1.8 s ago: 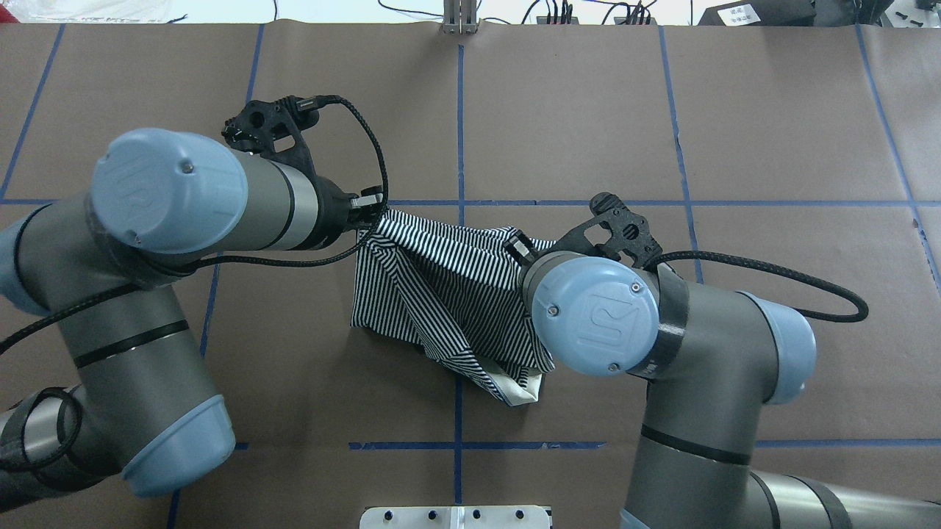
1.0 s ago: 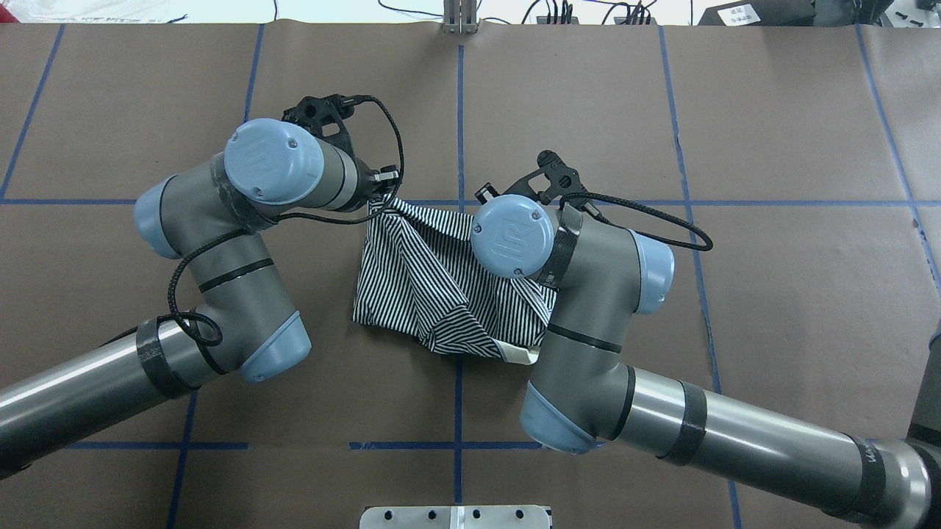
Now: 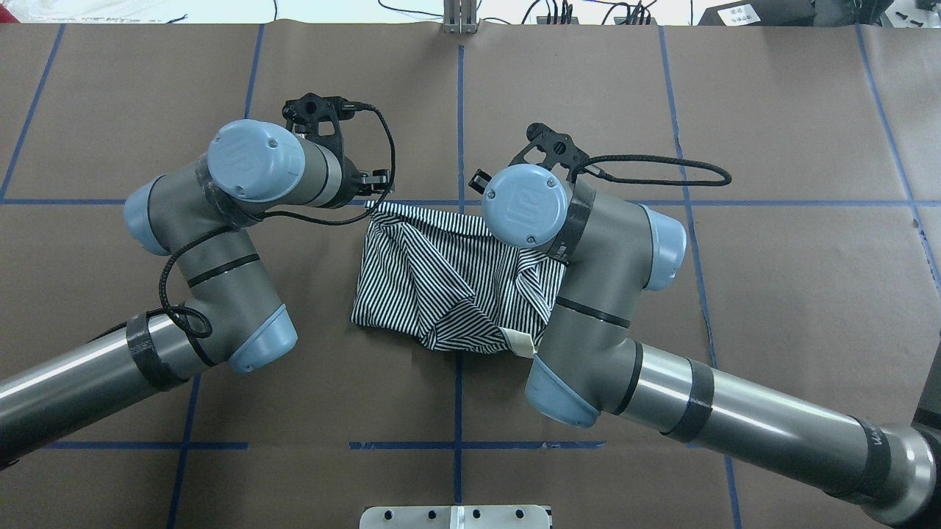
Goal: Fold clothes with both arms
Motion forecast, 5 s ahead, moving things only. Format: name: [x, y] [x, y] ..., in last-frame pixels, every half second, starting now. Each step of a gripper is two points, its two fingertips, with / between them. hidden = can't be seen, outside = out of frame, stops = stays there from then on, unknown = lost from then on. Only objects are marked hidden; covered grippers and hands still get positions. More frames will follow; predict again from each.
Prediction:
black-and-white striped garment: [456, 276] [456, 276] [456, 276] [456, 276] [456, 276] [456, 275] [457, 268] [459, 256] [464, 245] stops
robot's left gripper: [347, 190]/[381, 188] [327, 187]/[380, 187] [327, 187]/[380, 186] [326, 187]/[378, 187] [324, 188]/[377, 188] [322, 189]/[374, 189] [322, 189]/[375, 188] [322, 189]/[375, 188] [321, 191]/[373, 190] stops
robot's right gripper: [499, 197]/[528, 217] [470, 234]/[528, 259] [471, 305]/[534, 308] [473, 333]/[535, 324] [477, 338]/[535, 326] [497, 339]/[520, 333] [519, 297]/[524, 296] [525, 239]/[530, 239] [529, 214]/[539, 213] [487, 200]/[540, 199] [475, 259]/[532, 257]

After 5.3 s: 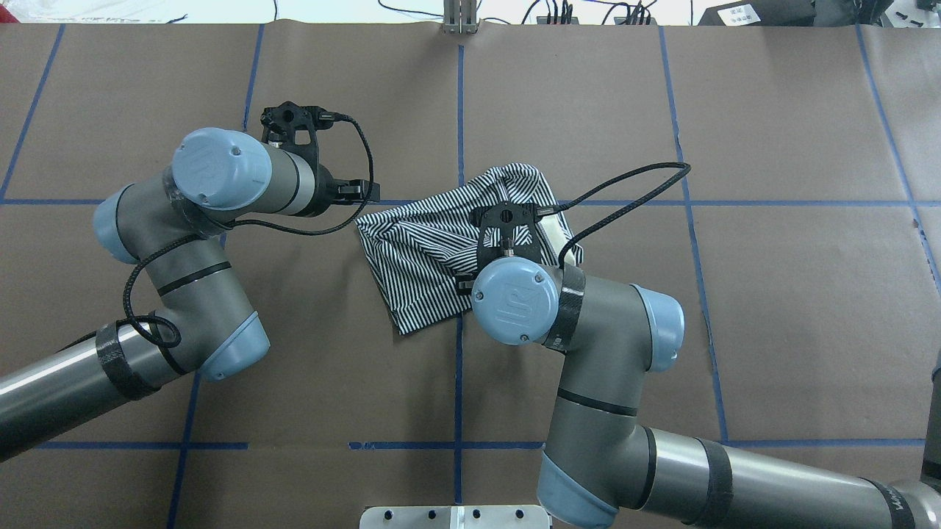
robot's left gripper: [318, 197]/[370, 197] [317, 197]/[369, 197] [317, 196]/[369, 196] [317, 196]/[369, 196] [318, 197]/[370, 196] [318, 197]/[370, 197] [318, 197]/[369, 197] [318, 199]/[370, 198] [321, 197]/[373, 196] [248, 179]/[304, 190] [42, 129]/[104, 158]
robot's right gripper: [479, 277]/[535, 273] [482, 283]/[521, 280] [478, 280]/[513, 277] [485, 272]/[498, 271] [489, 253]/[490, 253] [484, 186]/[485, 186] [495, 164]/[496, 164] [486, 151]/[508, 155] [472, 113]/[525, 120] [598, 90]/[660, 85] [817, 104]/[878, 83]

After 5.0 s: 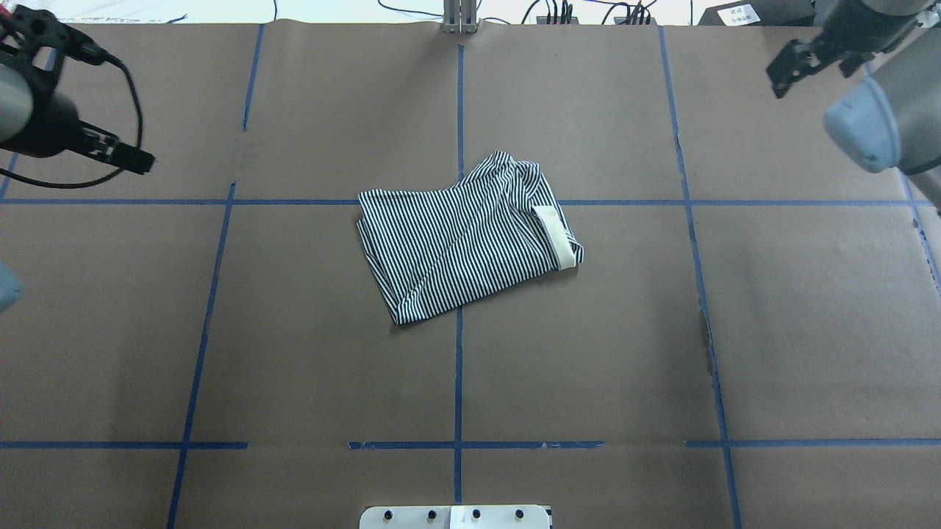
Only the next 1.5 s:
robot's left gripper: [53, 131]/[115, 160] outside outside outside
robot's right gripper: [807, 102]/[869, 81] outside outside outside

